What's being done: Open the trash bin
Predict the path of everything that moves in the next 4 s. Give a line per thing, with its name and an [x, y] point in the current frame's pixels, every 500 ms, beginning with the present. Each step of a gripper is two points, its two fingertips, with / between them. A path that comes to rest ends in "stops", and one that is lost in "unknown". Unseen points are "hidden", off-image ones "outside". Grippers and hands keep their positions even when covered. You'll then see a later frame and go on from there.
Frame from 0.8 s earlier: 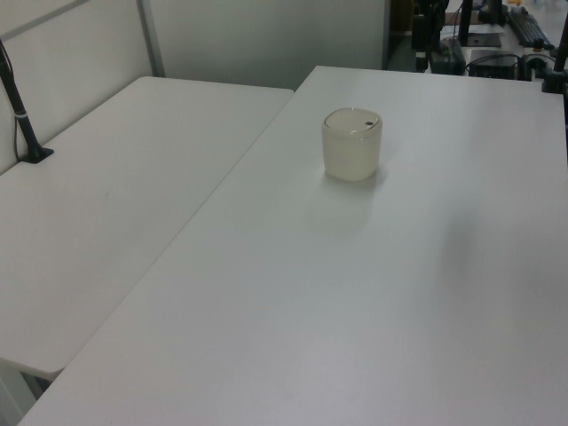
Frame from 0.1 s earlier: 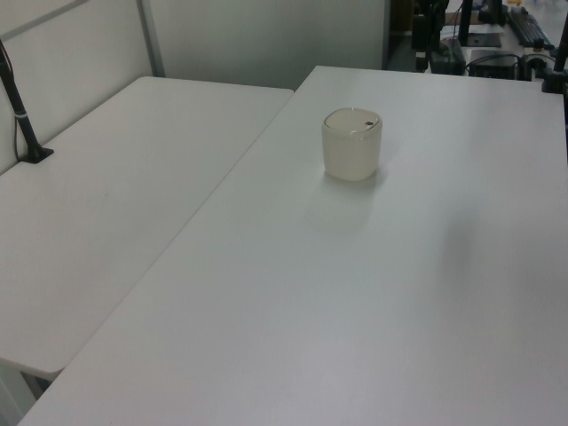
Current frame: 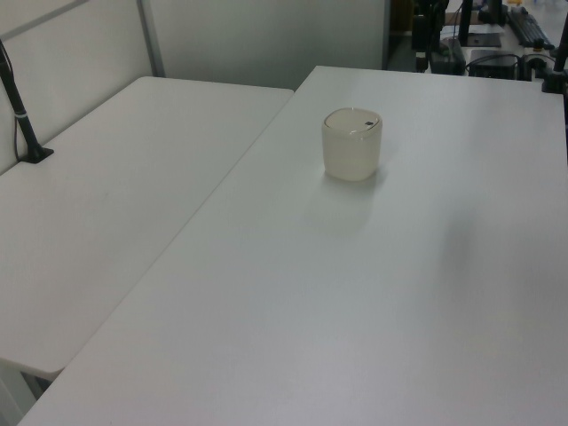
cream trash bin lid: [351, 120] [351, 120] [351, 120] [351, 120] [351, 120] [351, 121] [351, 119] [347, 111] [335, 97]
gripper: [433, 52]/[422, 69] [430, 63]/[425, 70] [406, 72]/[406, 72] [377, 94]/[377, 94] [367, 112]/[367, 113] [364, 124]/[364, 124] [365, 124]/[364, 125] [367, 104]/[367, 104] [386, 89]/[386, 89]

